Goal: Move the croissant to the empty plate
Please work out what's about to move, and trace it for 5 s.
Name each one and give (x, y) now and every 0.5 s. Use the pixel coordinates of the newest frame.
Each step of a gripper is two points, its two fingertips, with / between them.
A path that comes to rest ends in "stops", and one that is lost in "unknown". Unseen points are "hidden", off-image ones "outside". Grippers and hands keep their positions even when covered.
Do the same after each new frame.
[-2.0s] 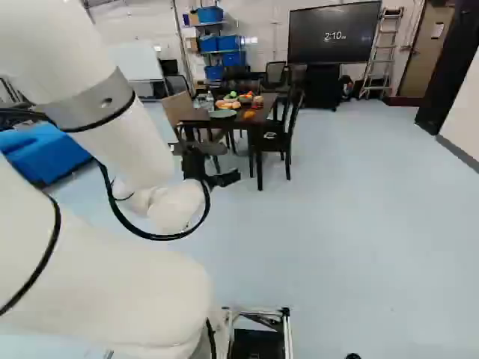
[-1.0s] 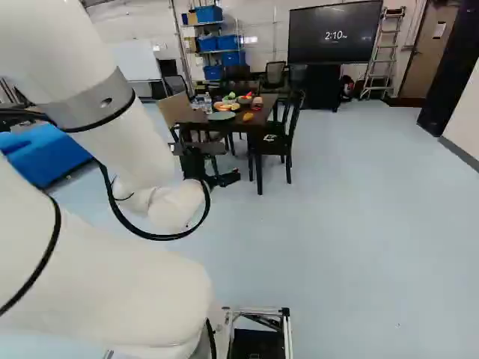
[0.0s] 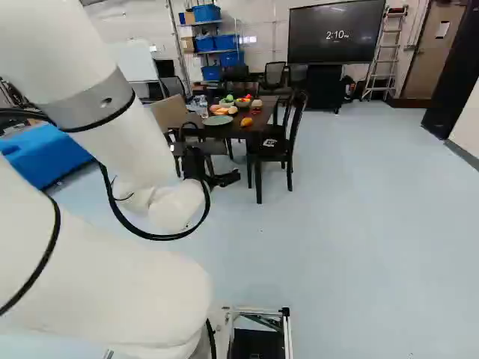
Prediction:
golden croissant: (246, 122) (245, 125) (246, 129) (248, 134) (250, 138) (247, 144) (236, 150) (227, 157) (224, 163) (221, 168) (221, 169)

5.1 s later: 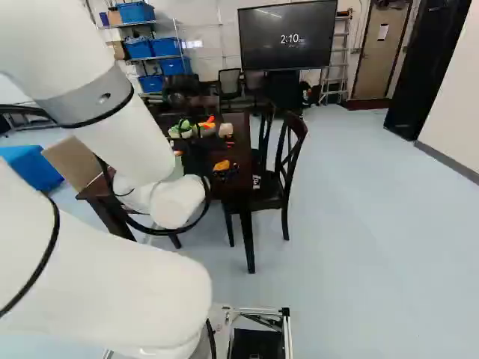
black gripper with red fingertips: (199, 168)/(235, 165) (201, 155)/(237, 153) (202, 156)/(237, 154) (203, 158)/(237, 157) (203, 165)/(237, 164) (204, 169)/(237, 168) (204, 168)/(237, 167) (204, 168)/(237, 166) (204, 164)/(236, 163) stops

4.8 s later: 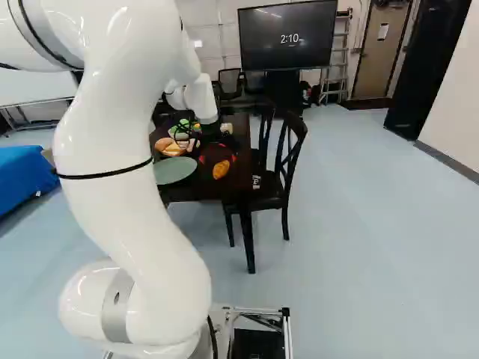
golden croissant: (221, 169) (221, 169) (221, 169) (221, 169) (221, 169) (221, 169) (220, 167) (219, 163) (215, 159) (210, 155) (205, 150)
black gripper with red fingertips: (203, 163)/(234, 161) (203, 166)/(235, 164) (205, 168)/(234, 166) (207, 169)/(232, 167) (209, 169)/(231, 167) (211, 170)/(229, 167) (212, 168)/(227, 166) (211, 163)/(226, 161) (207, 159)/(222, 157) (202, 156)/(218, 153) (196, 152)/(213, 149)

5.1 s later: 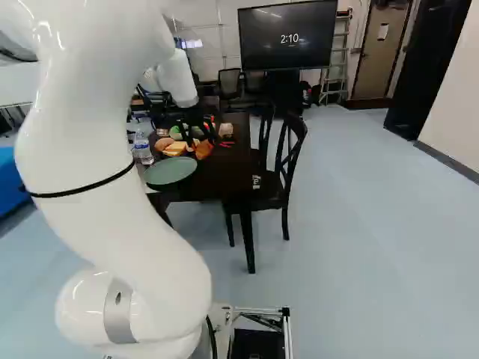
golden croissant: (204, 150) (192, 149) (181, 150) (175, 155) (175, 161) (177, 167) stops
black gripper with red fingertips: (195, 151)/(212, 148) (184, 151)/(201, 148) (173, 152)/(190, 149) (166, 156)/(183, 153) (164, 161)/(184, 157) (160, 165)/(189, 159) (160, 163)/(195, 157) (169, 159)/(204, 154) (178, 154)/(214, 150) (187, 150)/(223, 148) (200, 150)/(235, 149)

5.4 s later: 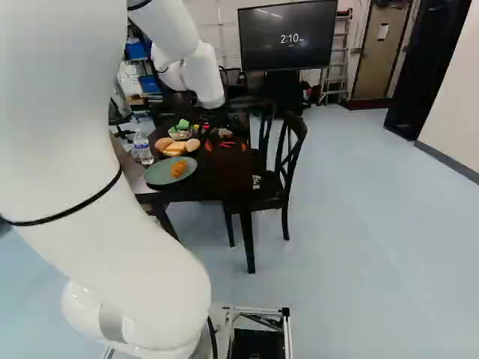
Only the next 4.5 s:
black gripper with red fingertips: (210, 150)/(244, 150) (211, 152)/(245, 152) (211, 153)/(245, 153) (211, 155)/(245, 155) (210, 157)/(244, 156) (208, 157)/(242, 156) (207, 158)/(241, 156) (204, 161)/(239, 160) (200, 168)/(237, 166) (199, 171)/(236, 169)

